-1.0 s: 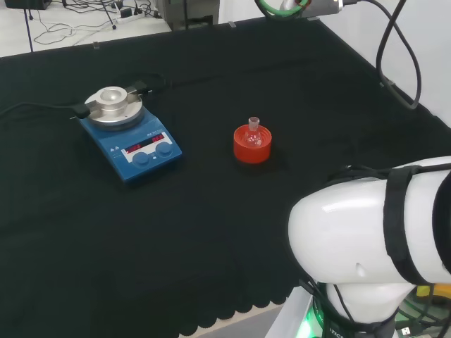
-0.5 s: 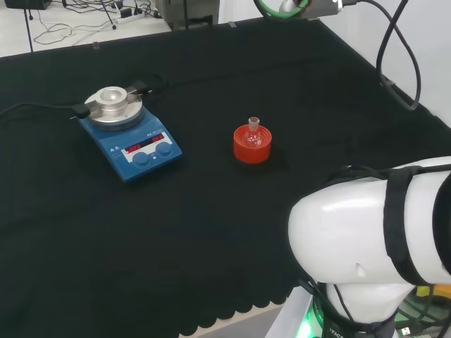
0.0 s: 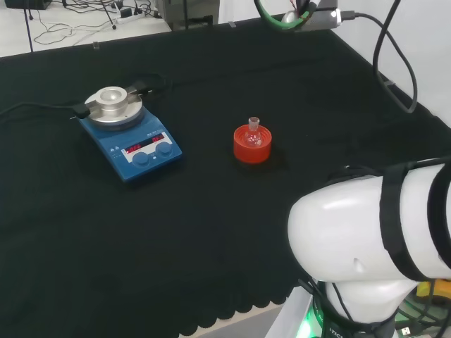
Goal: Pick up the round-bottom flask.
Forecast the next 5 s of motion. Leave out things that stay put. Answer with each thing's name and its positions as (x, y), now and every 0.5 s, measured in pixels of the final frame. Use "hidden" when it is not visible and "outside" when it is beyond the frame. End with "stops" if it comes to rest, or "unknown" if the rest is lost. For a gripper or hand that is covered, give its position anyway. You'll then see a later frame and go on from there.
robot's hand: outside (248, 1) (246, 36) (252, 77) (253, 100) (251, 117) (255, 121) stops

